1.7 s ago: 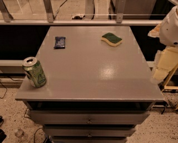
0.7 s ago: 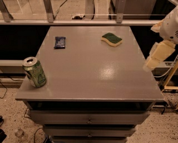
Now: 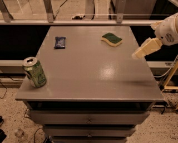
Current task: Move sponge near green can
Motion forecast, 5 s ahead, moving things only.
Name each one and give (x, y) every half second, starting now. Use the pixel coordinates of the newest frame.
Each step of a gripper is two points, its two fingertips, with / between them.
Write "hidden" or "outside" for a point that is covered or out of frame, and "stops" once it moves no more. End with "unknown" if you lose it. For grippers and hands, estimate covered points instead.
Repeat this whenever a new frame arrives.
green and yellow sponge: (112, 39) (112, 39) (112, 39) (112, 39) (112, 39) (112, 39) (112, 39) (111, 39) (110, 39) (109, 39) (108, 38)
robot gripper: (133, 57)/(151, 25) (131, 50)/(151, 21) (129, 44)/(151, 16) (123, 39)/(148, 15) (114, 39)/(138, 21) (107, 40)/(129, 25) (104, 43)/(125, 28) (103, 45)/(122, 31) (103, 45)/(120, 34) (103, 44)/(116, 36) (104, 43)/(114, 37)

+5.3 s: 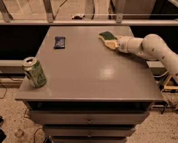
green and yellow sponge: (108, 38) (108, 38) (108, 38) (109, 38) (113, 35) (116, 35) (114, 40) (101, 51) (87, 62) (77, 71) (76, 76)
robot gripper: (105, 42)/(113, 37) (105, 42)/(113, 37) (105, 42)/(113, 37) (107, 42)/(115, 36) (111, 40)/(119, 32) (114, 41)/(122, 30) (112, 48)/(121, 35) (99, 59)/(108, 45) (86, 71)/(95, 56) (77, 80)/(85, 64) (76, 84)/(83, 69)

